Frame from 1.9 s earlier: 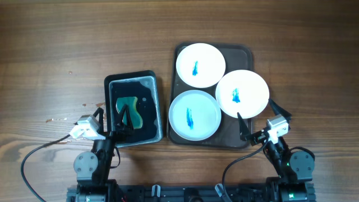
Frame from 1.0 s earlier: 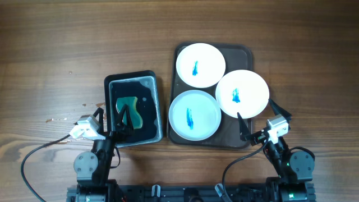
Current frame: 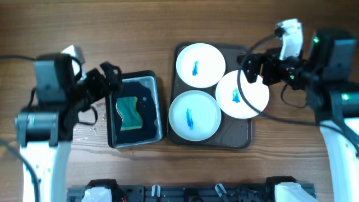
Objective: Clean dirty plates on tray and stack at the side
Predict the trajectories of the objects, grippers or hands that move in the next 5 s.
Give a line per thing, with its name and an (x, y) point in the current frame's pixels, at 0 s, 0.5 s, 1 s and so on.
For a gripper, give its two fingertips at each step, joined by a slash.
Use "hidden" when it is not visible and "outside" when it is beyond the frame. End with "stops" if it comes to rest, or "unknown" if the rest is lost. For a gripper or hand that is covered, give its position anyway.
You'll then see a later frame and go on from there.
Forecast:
green and yellow sponge: (129, 113) (129, 113) (129, 113) (129, 113) (129, 113) (129, 115) (130, 117) (130, 116) (131, 120) (134, 98) (197, 108)
robot's left gripper: (91, 85)/(118, 71) (103, 100)/(128, 86) (109, 101)/(130, 90) (124, 114)/(132, 110) (124, 107)/(130, 105) (124, 106)/(128, 104) (123, 111)/(133, 107) (122, 109)/(134, 104) (130, 118)/(134, 116) (134, 95)/(134, 95) (197, 102)/(197, 102)
robot's right gripper: (238, 59)/(265, 52) (219, 114)/(228, 114) (219, 114)/(221, 114) (222, 108)/(223, 108) stops

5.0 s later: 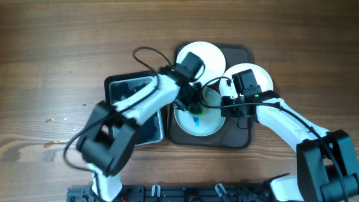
light blue plate: (200, 111) (199, 112) (201, 110) (201, 107) (200, 104) (201, 107) (197, 112) (198, 112) (201, 109) (190, 95) (158, 90)
white plate: (201, 64) (201, 64) (201, 63) (204, 60) (207, 57) stops
green and yellow sponge: (197, 108) (184, 115) (209, 114) (203, 105) (197, 95) (214, 109) (188, 117) (162, 102) (141, 108) (134, 115) (134, 114)
robot's left gripper: (197, 102)/(197, 102) (183, 111)/(183, 111) (211, 113)/(211, 113) (189, 116)/(189, 116) (200, 96)/(200, 96) (218, 109)/(218, 109) (188, 114)/(188, 114) (173, 99)/(173, 99) (132, 112)/(134, 111) (99, 97)/(115, 83) (93, 103)/(109, 89)
robot's right gripper: (225, 108)/(225, 108) (224, 109)/(224, 109) (226, 109)/(226, 109) (224, 110)/(224, 110) (226, 110)/(226, 110) (226, 110)/(226, 110) (224, 111)/(224, 111) (224, 111)/(224, 111) (226, 113)/(227, 113) (217, 88)/(217, 88) (178, 85)/(178, 85)

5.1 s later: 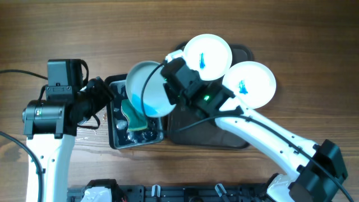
light blue plate: (151, 89) (148, 91) (156, 102) (156, 111) (153, 120) (143, 105) (131, 84) (136, 85) (149, 80) (194, 80) (266, 85)
robot's left gripper: (93, 103)/(109, 89) (70, 111)/(91, 86) stops
robot's right gripper: (175, 79)/(175, 79) (161, 79)/(162, 79) (163, 88)/(163, 88) (167, 99)/(168, 99) (171, 109)/(176, 106) (176, 86)/(176, 86) (152, 68)/(152, 68) (152, 73)/(152, 73) (161, 72)/(161, 72) (230, 51)/(230, 51) (355, 87)/(355, 87)

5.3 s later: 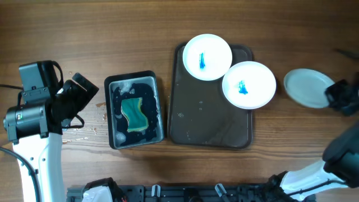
light blue plate: (309, 88) (279, 93) stops
white plate: (249, 85) (247, 85) (247, 85) (247, 88) (242, 92) (219, 102) (205, 108) stops
green and yellow sponge: (134, 114) (134, 114) (134, 114) (134, 114) (134, 114) (134, 114) (134, 114) (136, 118) (138, 122) (136, 121) (134, 123)
robot's left gripper: (70, 111)/(91, 86) (70, 111)/(91, 86) (70, 111)/(91, 86) (70, 111)/(91, 86) (70, 111)/(91, 86) (75, 108)/(95, 84) (97, 103)/(114, 86) (129, 122)/(138, 118) (139, 122)/(139, 122) (120, 113)/(135, 106) (128, 115)/(128, 115)
robot's right gripper: (331, 104)/(331, 104) (290, 110)/(299, 116) (276, 77)/(290, 84) (269, 89)/(272, 90) (267, 94)/(267, 94) (226, 114)/(227, 114) (235, 100)/(243, 101) (232, 96)/(239, 96) stops

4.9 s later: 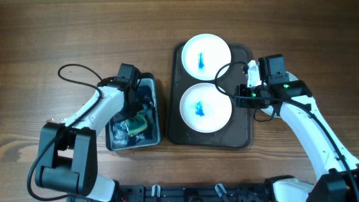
white plate: (205, 108) (205, 108) (205, 108) (204, 108) (203, 108) (202, 106) (203, 107) (202, 108) (202, 107) (202, 106) (190, 103)
green and yellow sponge: (135, 122) (140, 109) (164, 92) (196, 96) (200, 105) (200, 106) (204, 113) (199, 115) (194, 112) (190, 109) (177, 110)
robot's left gripper: (128, 114)/(129, 114) (128, 104)/(128, 104) (157, 76)/(157, 76) (202, 92)/(202, 92) (190, 97)/(190, 97) (201, 91)/(201, 91) (216, 110)/(216, 110) (182, 104)/(182, 104) (220, 104)/(220, 104) (192, 104)/(192, 104) (181, 89)/(181, 89)
robot's right gripper: (232, 97)/(240, 98) (230, 103)/(239, 103) (227, 104)/(227, 104) stops

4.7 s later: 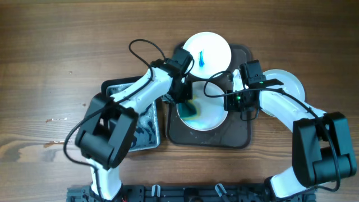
white plate: (202, 106) (183, 101) (164, 96) (145, 90) (132, 82) (131, 81) (132, 82) (151, 72) (190, 71) (234, 82) (278, 94)
green and yellow sponge: (188, 107) (170, 112) (153, 117) (135, 121) hidden hidden hidden (135, 121) stops
robot's left gripper: (185, 99)/(185, 99) (137, 94)/(137, 94) (112, 114)/(128, 103) (74, 112)/(96, 89) (63, 118)/(82, 93) stops
robot's right gripper: (226, 106)/(226, 106) (225, 104)/(226, 104) (228, 100)/(229, 100) (170, 78)/(170, 78) (149, 68)/(149, 68) (144, 65)/(144, 65) (138, 67)/(138, 67) (153, 61)/(153, 61) (299, 45)/(299, 45) (302, 96)/(310, 104) (227, 54)/(242, 54)

